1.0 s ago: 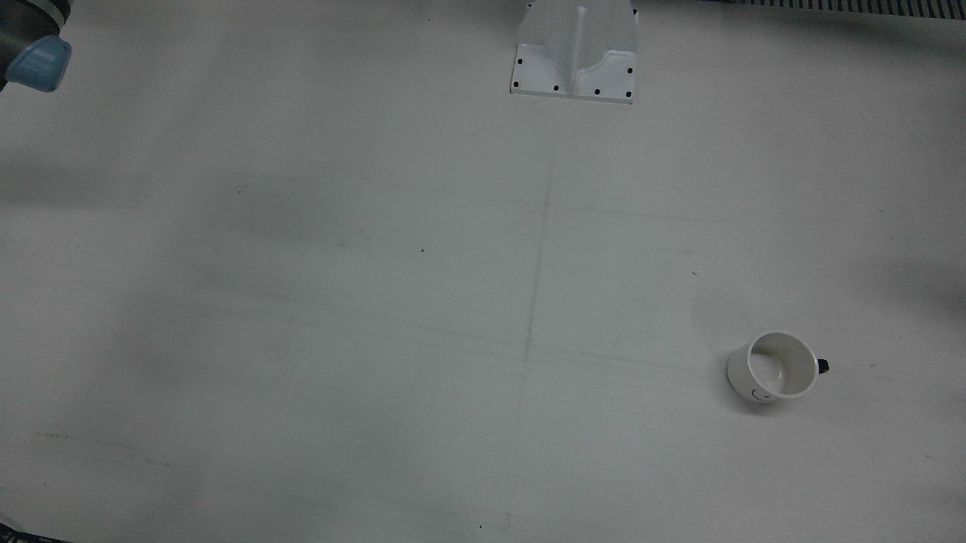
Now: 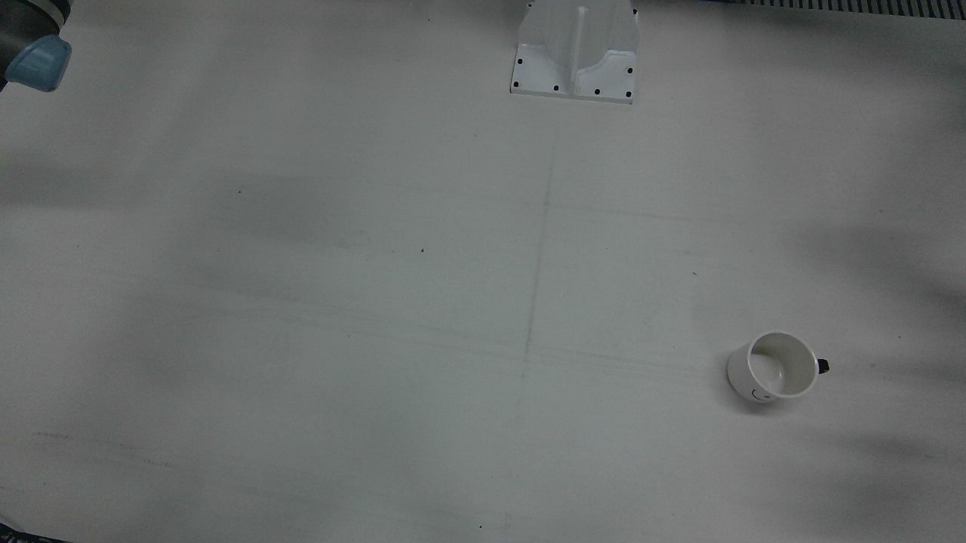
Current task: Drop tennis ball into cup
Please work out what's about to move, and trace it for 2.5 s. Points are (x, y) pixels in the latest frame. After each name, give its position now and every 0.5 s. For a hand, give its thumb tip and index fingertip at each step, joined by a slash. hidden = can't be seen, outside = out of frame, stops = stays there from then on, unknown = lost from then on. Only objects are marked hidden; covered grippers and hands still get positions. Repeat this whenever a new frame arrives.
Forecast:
yellow tennis ball: hidden (890, 365) (838, 356) (813, 360) (793, 366) (772, 372)
robot hand: outside (860, 338)/(834, 383) (815, 330)/(780, 383) (827, 336)/(790, 402) (851, 344)/(813, 425) (874, 353)/(835, 447)

